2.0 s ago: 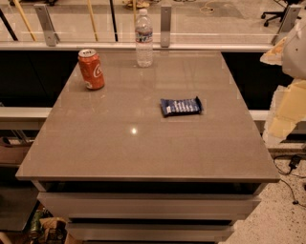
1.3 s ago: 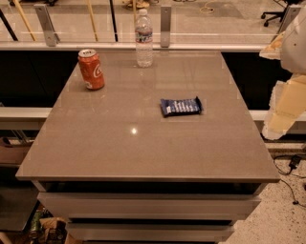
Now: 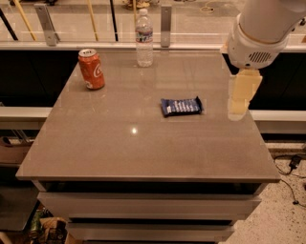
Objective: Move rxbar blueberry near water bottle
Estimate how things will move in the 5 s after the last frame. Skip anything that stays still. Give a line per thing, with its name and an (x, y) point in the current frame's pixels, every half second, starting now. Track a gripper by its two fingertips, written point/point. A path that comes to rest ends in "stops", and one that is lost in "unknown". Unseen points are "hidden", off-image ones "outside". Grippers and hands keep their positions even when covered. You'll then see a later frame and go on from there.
robot gripper: (234, 118)/(222, 51) (226, 118)/(209, 58) (219, 118)/(198, 64) (207, 119)/(192, 68) (201, 121)/(188, 71) (198, 122)/(185, 74) (195, 123)/(183, 76) (194, 123)/(181, 78) (193, 125)/(181, 81) (191, 126)/(182, 86) (189, 122)/(183, 97)

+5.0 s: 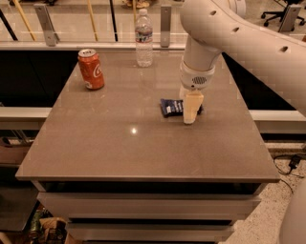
blue rxbar blueberry bar: (181, 107) (182, 110) (182, 108) (182, 105) (181, 92) (179, 79) (178, 69) (176, 62) (173, 59) (170, 59) (167, 62)
robot gripper: (189, 122)/(183, 97) (188, 119)/(184, 103) (187, 115)/(185, 105) (187, 112)/(184, 102) (186, 99)/(183, 89) (184, 86)/(182, 76) (182, 76)/(180, 66) (180, 69)/(178, 60) (177, 66)/(175, 57) (174, 66)/(172, 57) (172, 69)/(170, 61)

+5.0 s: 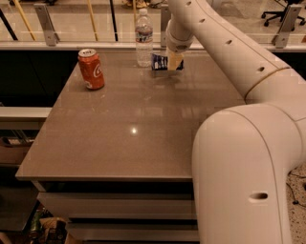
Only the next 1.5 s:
blue rxbar blueberry bar: (167, 62) (167, 65) (166, 67) (165, 69)

